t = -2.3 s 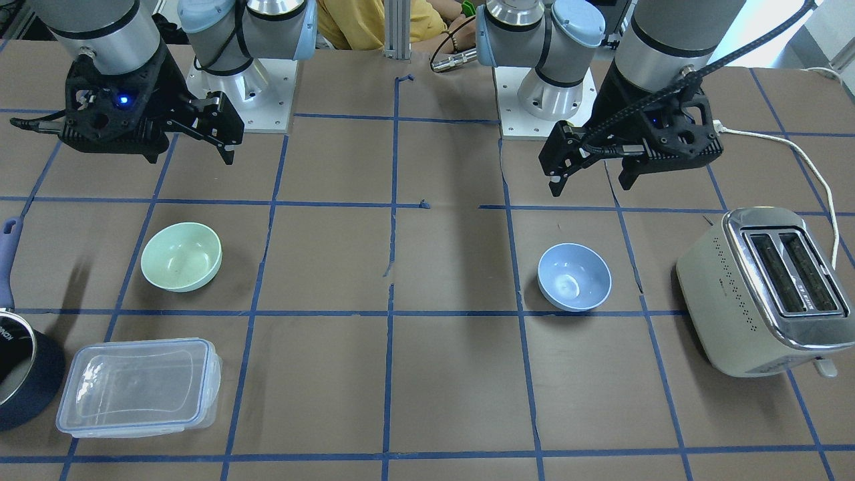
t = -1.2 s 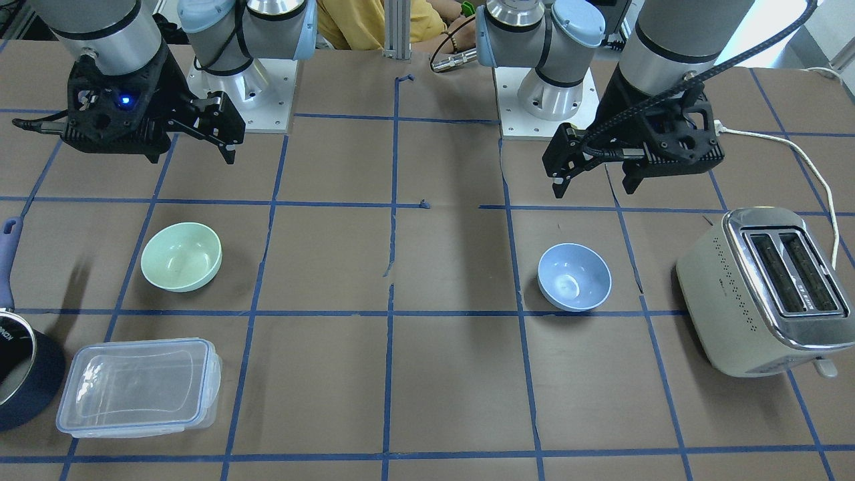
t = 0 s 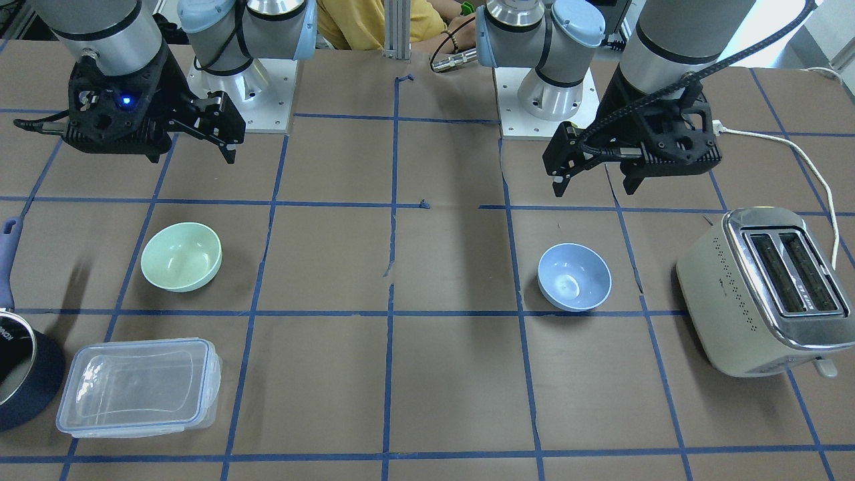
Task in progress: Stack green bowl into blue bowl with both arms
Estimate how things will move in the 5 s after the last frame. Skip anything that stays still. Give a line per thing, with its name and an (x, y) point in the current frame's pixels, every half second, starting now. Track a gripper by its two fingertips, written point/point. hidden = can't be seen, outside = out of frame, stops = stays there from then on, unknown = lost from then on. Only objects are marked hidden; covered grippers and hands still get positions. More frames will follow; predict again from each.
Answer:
green bowl: (180, 257) (180, 257) (180, 257) (180, 257) (180, 257) (180, 257) (180, 257) (175, 262) (168, 272) (172, 273) (217, 272)
blue bowl: (574, 277) (574, 277) (574, 277) (571, 277) (561, 277) (544, 276) (452, 265) (408, 257) (393, 252) stops
robot's left gripper: (629, 188)/(563, 192) (638, 201)/(575, 206) (643, 247)/(592, 251) (635, 265)/(590, 267) (618, 280)/(598, 278) (580, 279)/(577, 279) (485, 269)/(483, 269) (439, 250)/(436, 250) (431, 250)/(428, 250) (459, 258)/(427, 257) (555, 230)/(497, 224)
robot's right gripper: (231, 159)/(162, 158) (231, 159)/(162, 158) (227, 174)/(158, 172) (217, 242)/(158, 236) (236, 260)/(185, 254) (243, 267)/(194, 260) (241, 277)/(195, 271) (218, 277)/(203, 275) (204, 278)/(202, 278) (199, 280)/(196, 279) (258, 283)/(256, 282)

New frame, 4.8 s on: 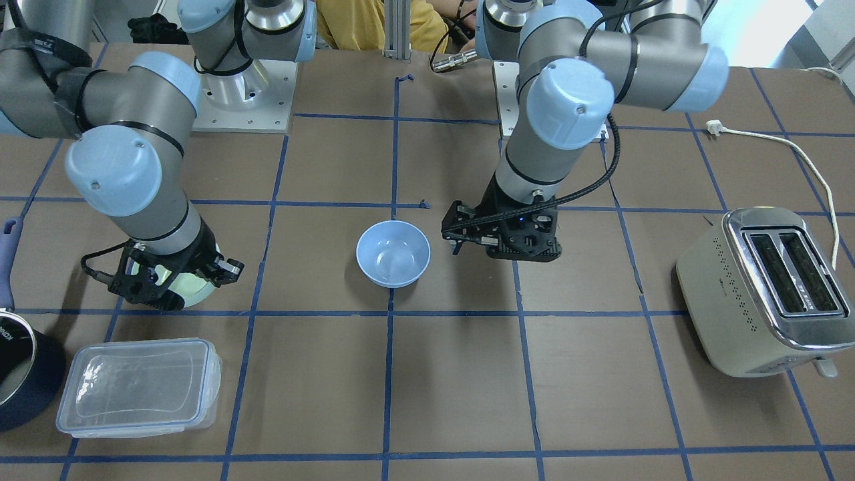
green bowl: (175, 274) (264, 260) (347, 233) (368, 232) (385, 234) (390, 243) (394, 250) stops
robot's left gripper: (509, 251)/(458, 247) (598, 201)/(536, 194) (614, 185)/(549, 177) stops
robot's right gripper: (221, 282)/(219, 281) (312, 273)/(310, 272) (386, 248)/(384, 247) (415, 244)/(413, 243) (424, 248)/(421, 247) (438, 263)/(424, 257) (430, 272)/(384, 255) (344, 257)/(287, 243) (269, 218)/(206, 209) (230, 174)/(164, 167) (230, 160)/(164, 153)

